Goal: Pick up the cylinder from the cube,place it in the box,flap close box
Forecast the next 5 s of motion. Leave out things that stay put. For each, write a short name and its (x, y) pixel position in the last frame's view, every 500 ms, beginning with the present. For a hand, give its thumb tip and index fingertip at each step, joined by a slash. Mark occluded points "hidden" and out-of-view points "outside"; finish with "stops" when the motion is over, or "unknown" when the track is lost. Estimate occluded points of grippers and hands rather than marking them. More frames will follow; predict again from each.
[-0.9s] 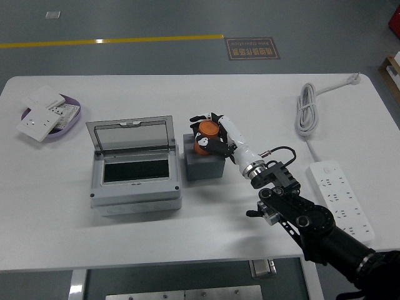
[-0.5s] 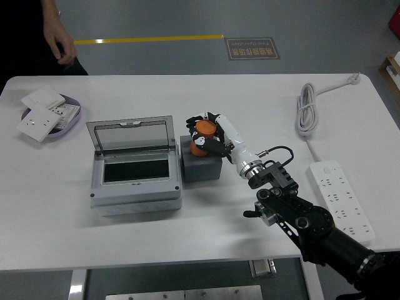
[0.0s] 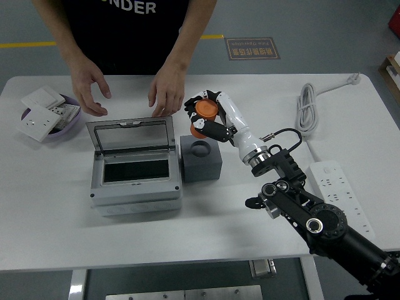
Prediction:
orange cylinder: (203, 119) (175, 131) (139, 153) (144, 167) (148, 169) (142, 171) (139, 168) stops
transparent hinged box lid: (132, 134) (132, 134) (132, 134) (132, 134) (132, 134) (132, 134) (132, 134) (132, 135) (131, 139) (134, 155) (136, 166)
white and black robot hand: (191, 118)/(185, 104) (155, 136)/(148, 125) (119, 166)/(110, 150) (125, 180)/(114, 160) (128, 181)/(115, 163) (121, 184)/(113, 166) (89, 149)/(82, 126) (111, 128)/(106, 107) (132, 141)/(126, 121) (138, 167)/(128, 145) (138, 185)/(128, 163)
human hand on the left: (109, 96)/(105, 114) (124, 119)/(112, 141) (114, 121)/(101, 139) (112, 122)/(94, 150) (112, 122)/(94, 151) (113, 122)/(94, 151) (113, 122)/(94, 151) (113, 122)/(94, 151) (114, 125)/(94, 151) (106, 120)/(82, 145) outside
human hand on the right: (151, 105)/(154, 116) (149, 116)/(156, 135) (155, 117)/(171, 131) (161, 119)/(177, 146) (164, 118)/(177, 147) (165, 118)/(178, 148) (166, 118)/(178, 148) (166, 118)/(178, 148) (166, 119)/(179, 146) (166, 121)/(186, 139) (69, 80)/(80, 90)

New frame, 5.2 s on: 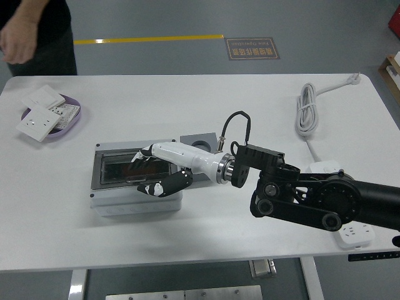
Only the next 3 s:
white and black robot hand: (138, 188)/(129, 167) (162, 143)/(152, 130) (208, 116)/(200, 105) (235, 112)/(228, 100) (244, 107)/(237, 96) (255, 101)/(249, 90) (262, 98)/(255, 86)

